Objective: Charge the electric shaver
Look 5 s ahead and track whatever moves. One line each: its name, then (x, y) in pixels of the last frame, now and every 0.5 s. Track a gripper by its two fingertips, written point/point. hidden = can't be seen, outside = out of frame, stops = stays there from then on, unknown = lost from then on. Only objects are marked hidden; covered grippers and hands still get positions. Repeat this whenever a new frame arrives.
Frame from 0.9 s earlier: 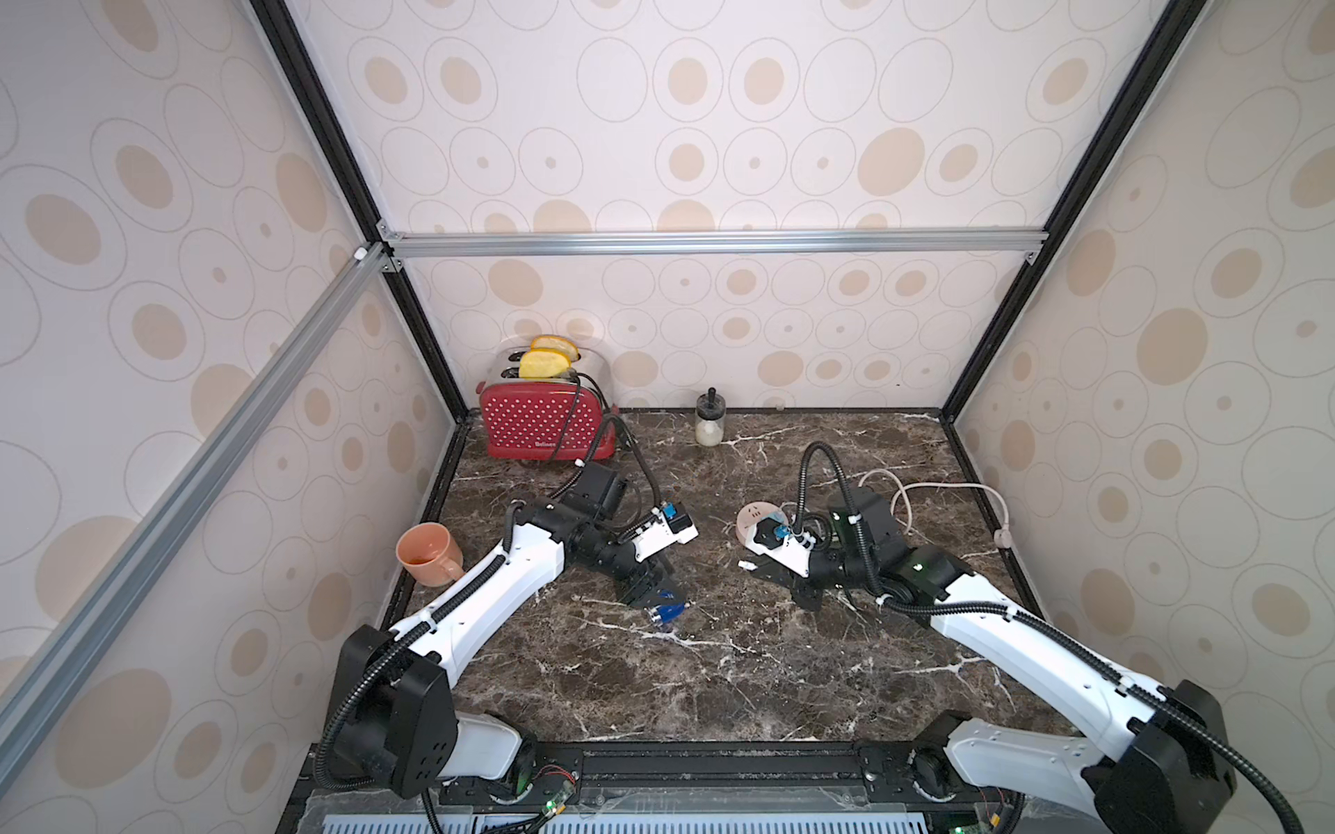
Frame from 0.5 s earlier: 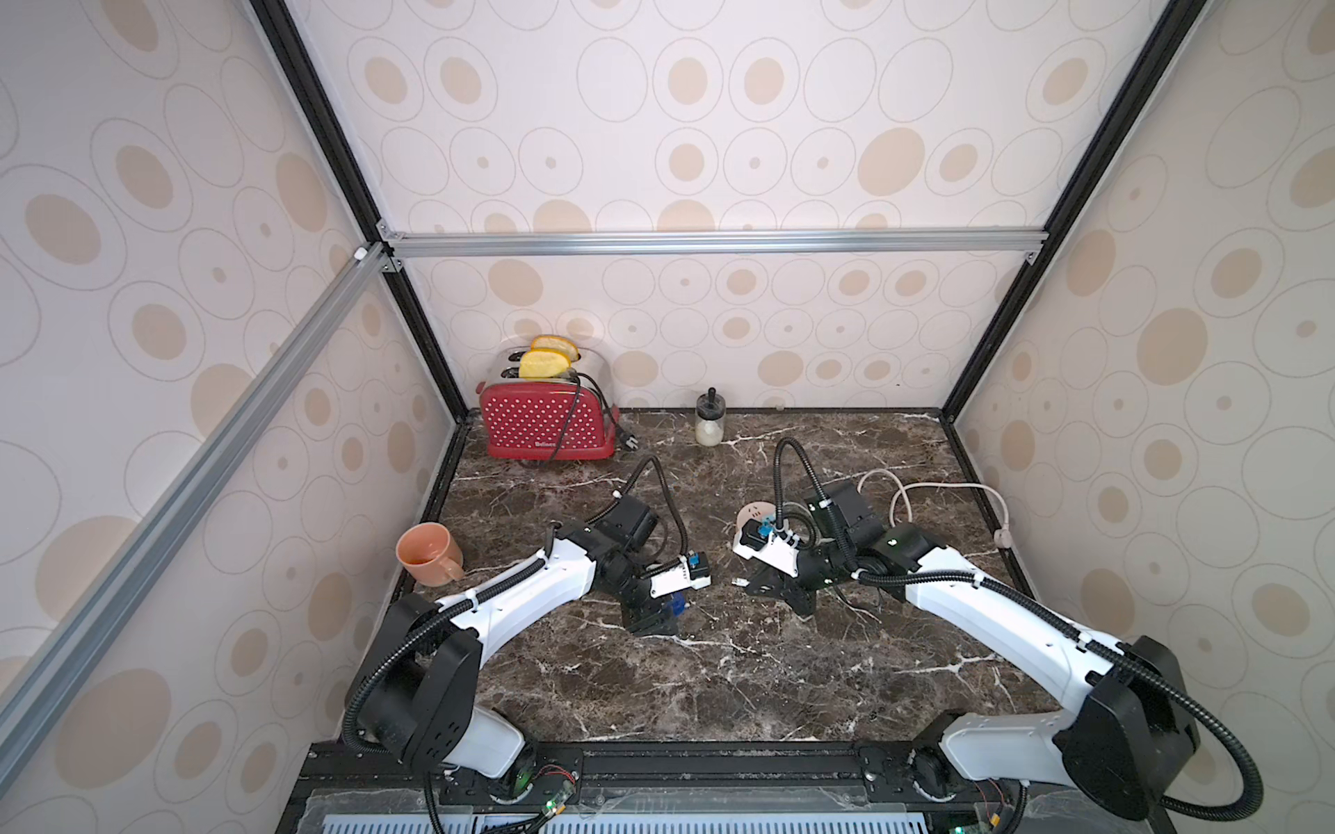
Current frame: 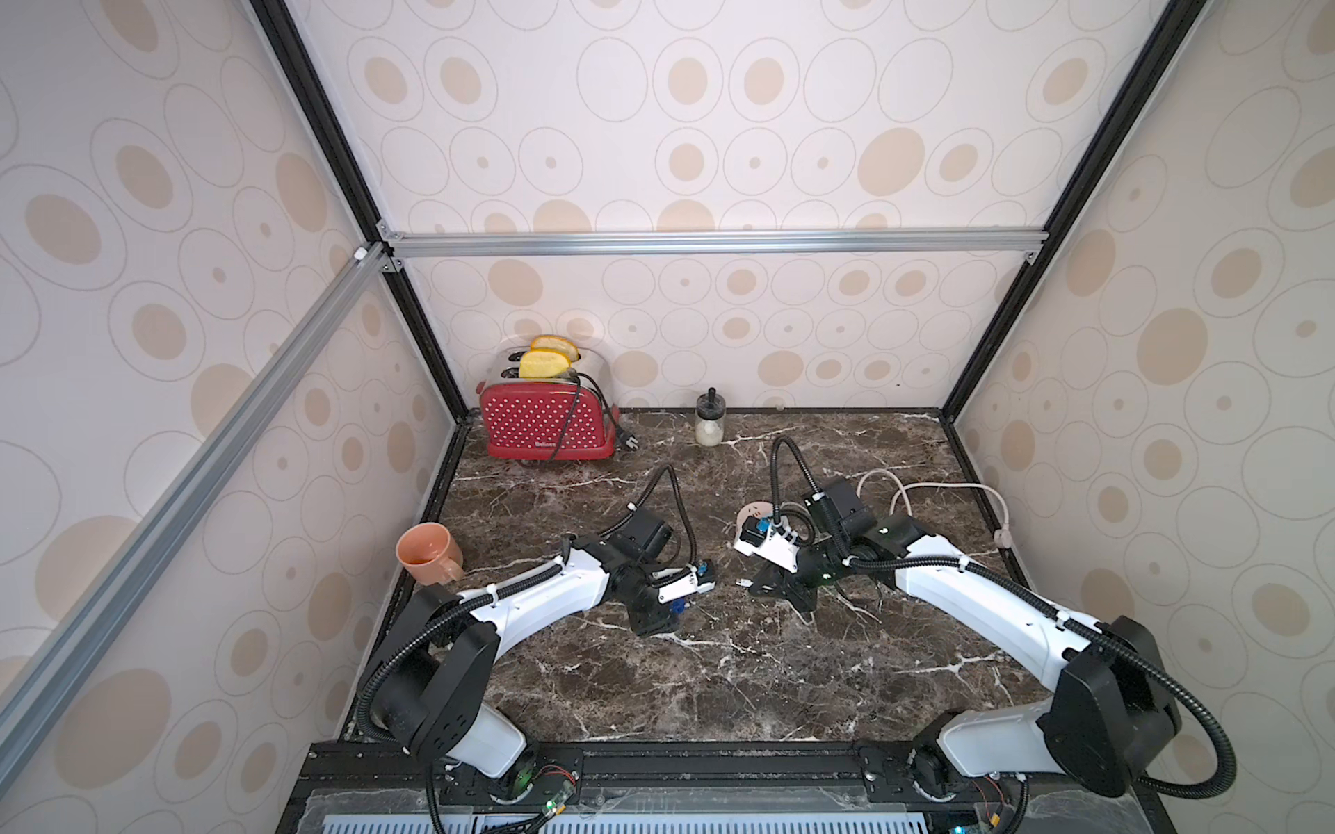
blue electric shaver: (665, 605) (665, 605) (665, 605) (665, 605) (665, 605) (666, 603) (675, 590) (695, 579) stops
robot's left gripper: (666, 597)/(674, 629) (665, 587)/(675, 619) (658, 564)/(669, 605) (658, 582)/(658, 624) (657, 578)/(658, 620) (656, 591)/(656, 619) (668, 571)/(671, 600) (691, 566)/(692, 596) stops

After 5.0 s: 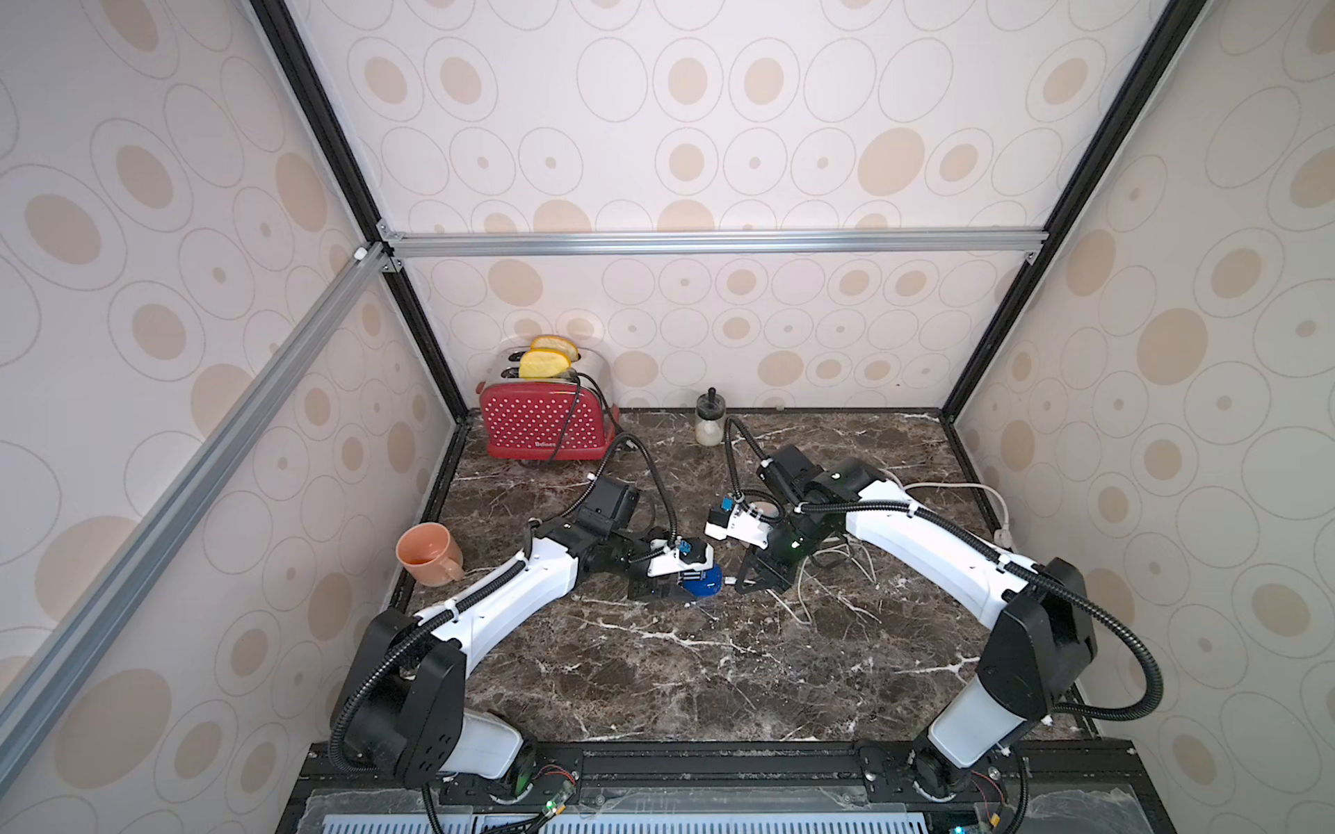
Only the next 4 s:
robot's left gripper: (695, 562)/(693, 594) (695, 564)/(693, 595) (694, 564)/(692, 595) (694, 564)/(692, 595) (691, 563)/(690, 593) (682, 591)/(684, 620) (679, 554)/(701, 601) (518, 505)/(570, 516) (496, 529)/(548, 526)
robot's right gripper: (739, 590)/(739, 588) (733, 587)/(734, 585) (732, 588)/(733, 586) (727, 585)/(728, 584) (724, 585)/(726, 581) (761, 576)/(795, 543) (841, 541)/(896, 533) (858, 531)/(912, 522) (875, 528)/(929, 524)

